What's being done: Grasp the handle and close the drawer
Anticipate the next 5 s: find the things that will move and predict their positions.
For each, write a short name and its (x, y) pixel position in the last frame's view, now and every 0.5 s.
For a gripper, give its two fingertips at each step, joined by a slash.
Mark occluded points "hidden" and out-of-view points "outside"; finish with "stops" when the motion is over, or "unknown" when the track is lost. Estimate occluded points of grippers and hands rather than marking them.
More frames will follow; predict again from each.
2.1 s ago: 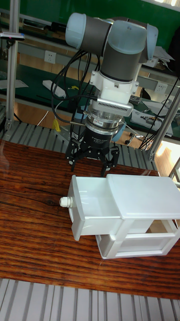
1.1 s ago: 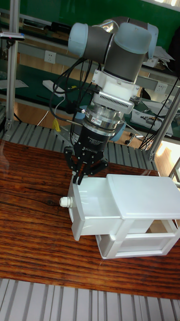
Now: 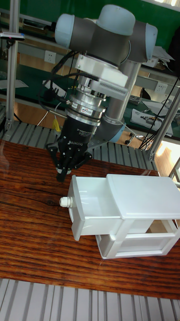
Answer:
black two-finger gripper: (59, 181)/(61, 181) (59, 183)/(61, 182) (60, 184)/(60, 183) (59, 186)/(58, 184) (60, 188)/(59, 186) (62, 190)/(59, 184) (64, 193)/(59, 178) (66, 199)/(61, 184) (67, 204)/(63, 190) (68, 208)/(64, 194) (68, 211)/(64, 197)

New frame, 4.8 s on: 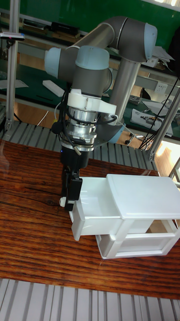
white plastic drawer with white knob: (107, 207) (107, 207) (107, 207) (107, 207) (108, 207) (108, 208) (108, 208) (109, 207) (111, 207) (113, 206) (116, 207)
black two-finger gripper: (68, 210)/(64, 196) (68, 211)/(64, 198) (68, 212)/(65, 199) (67, 212)/(65, 201) (67, 212)/(65, 203) (66, 211)/(65, 204) (66, 211)/(65, 204) (68, 210)/(67, 204) (70, 210)/(69, 203) (72, 209)/(71, 203) (75, 209)/(75, 203)

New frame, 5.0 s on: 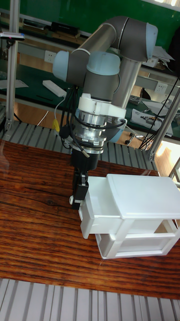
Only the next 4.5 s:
white plastic drawer with white knob: (116, 207) (120, 207) (125, 207) (131, 207) (136, 208) (138, 208) (141, 208) (143, 208) stops
black two-finger gripper: (75, 209)/(75, 203) (78, 210)/(78, 203) (82, 210)/(82, 203) (87, 210)/(87, 204) (91, 210)/(91, 204) (94, 210)/(94, 203) (98, 209)/(97, 203) (98, 210)/(97, 201) (90, 207)/(90, 198) (77, 198)/(79, 194)

